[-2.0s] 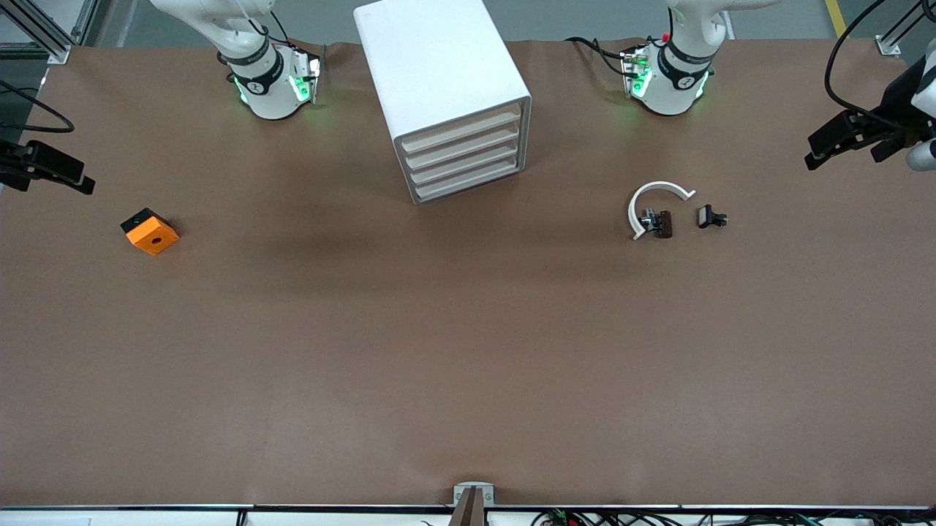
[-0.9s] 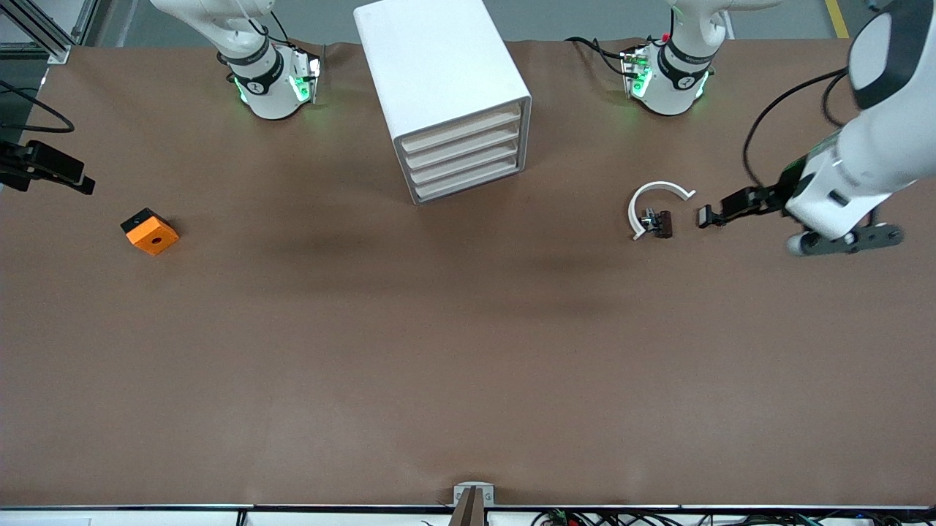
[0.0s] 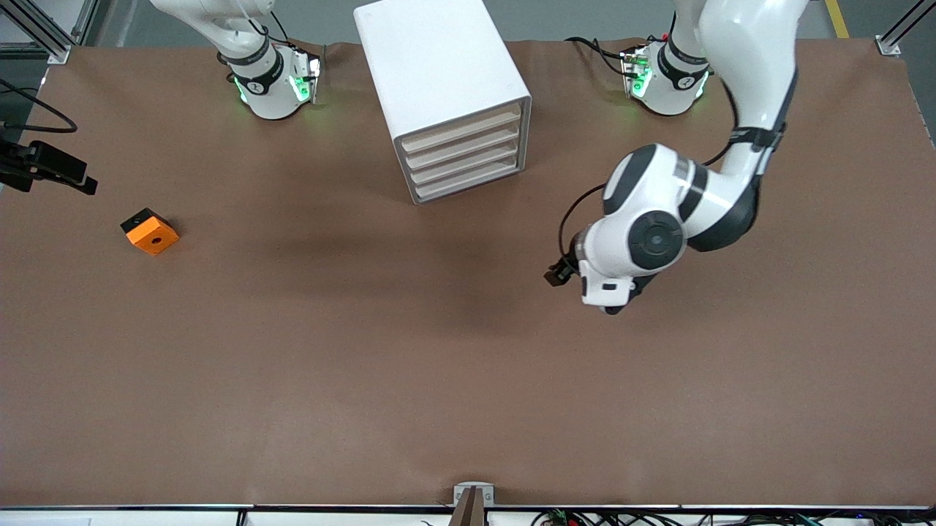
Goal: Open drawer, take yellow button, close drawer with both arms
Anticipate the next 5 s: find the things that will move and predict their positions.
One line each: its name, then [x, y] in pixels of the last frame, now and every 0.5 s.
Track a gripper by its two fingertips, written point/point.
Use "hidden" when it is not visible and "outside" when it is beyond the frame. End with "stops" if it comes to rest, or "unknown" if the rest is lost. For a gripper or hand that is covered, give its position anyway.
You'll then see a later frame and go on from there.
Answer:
white top drawer: [445, 85] [445, 85] [445, 85] [445, 85] [445, 85] [446, 88] [449, 97] [466, 133] [474, 154] stops
yellow button with black body: hidden hidden hidden hidden hidden hidden hidden [478, 146] [477, 170] stops
robot's left gripper: [554, 268]/[585, 238] [501, 251]/[509, 211] [476, 198]/[477, 160] [466, 178]/[463, 147] [459, 148]/[457, 127] [454, 134]/[453, 127] [460, 144]/[460, 139] [481, 181]/[480, 177] [502, 211]/[501, 199] [518, 236]/[514, 204] [553, 262]/[552, 224]
robot's right gripper: [33, 186]/[93, 189] [43, 191]/[103, 192] [62, 201]/[122, 200] [102, 214]/[159, 218] [174, 218]/[231, 218] [226, 205]/[284, 201] [270, 183]/[325, 187] [337, 148]/[381, 175] [430, 123]/[469, 151] [453, 143]/[488, 172] [448, 156]/[481, 186]

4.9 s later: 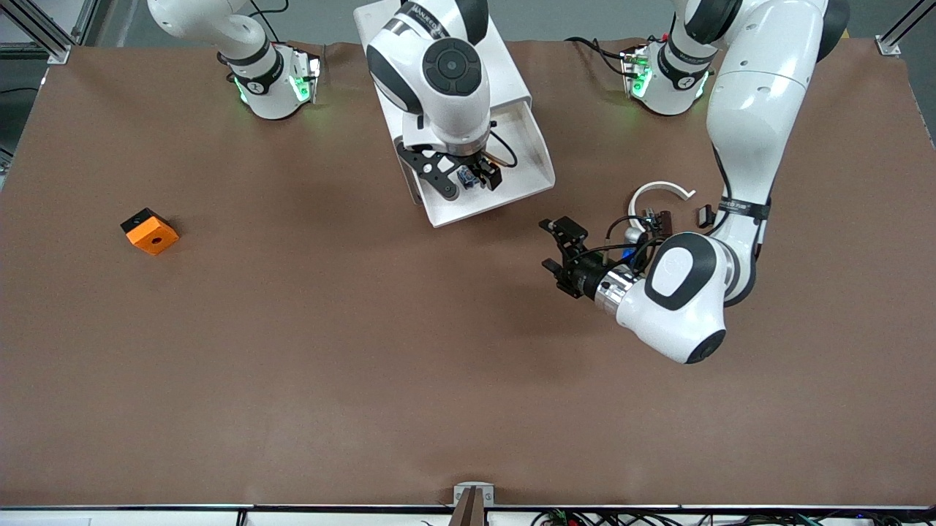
white top drawer: [474, 155] [474, 155] [474, 155] [474, 155] [474, 155] [474, 155] [471, 152] [459, 126] [448, 95] [445, 85] [445, 85]
yellow button with black body: [477, 171] [477, 171] [477, 171] [480, 172] [482, 172] [444, 167] [342, 164] [244, 193] [171, 236] [156, 267] [164, 276]
robot's left gripper: [544, 258]/[541, 222] [565, 268]/[576, 226] [600, 274]/[637, 245] [593, 256]/[637, 239] [568, 240]/[609, 227] [542, 230]/[582, 217] [515, 215]/[553, 201] [492, 186]/[531, 174] [473, 152]/[512, 141] [470, 144]/[508, 132] [516, 210]/[554, 192]
robot's right gripper: [451, 153]/[484, 182] [443, 164]/[473, 195] [448, 165]/[478, 196] [456, 173]/[473, 190] [459, 176]/[472, 189] [431, 176]/[446, 189] [331, 177]/[351, 186] [223, 215]/[246, 219] [144, 264]/[166, 264] [139, 287]/[160, 287] [150, 294]/[169, 294]

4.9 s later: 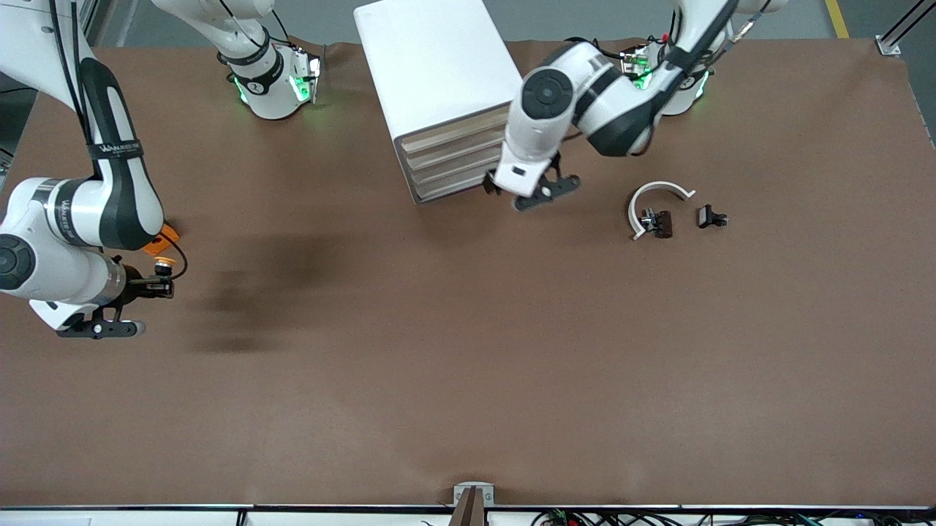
yellow button with black body: [162, 275] [172, 279] [181, 283] [186, 287] [189, 290] stops
robot's left gripper: [499, 190]/[536, 174] [589, 261]/[628, 239] [692, 273]/[739, 253] [765, 250]/[823, 237] [799, 192]/[863, 184] [785, 158]/[850, 153] [792, 158]/[857, 155] [792, 160]/[857, 157] stops
robot's right gripper: [147, 294]/[166, 294] [160, 295]/[178, 295] [165, 298]/[183, 299] [173, 306]/[190, 307] [172, 308]/[195, 308] [162, 302]/[201, 303] [163, 289]/[203, 289] [152, 258]/[195, 258] [136, 217]/[184, 220] [102, 182]/[155, 185] [58, 160]/[117, 166]

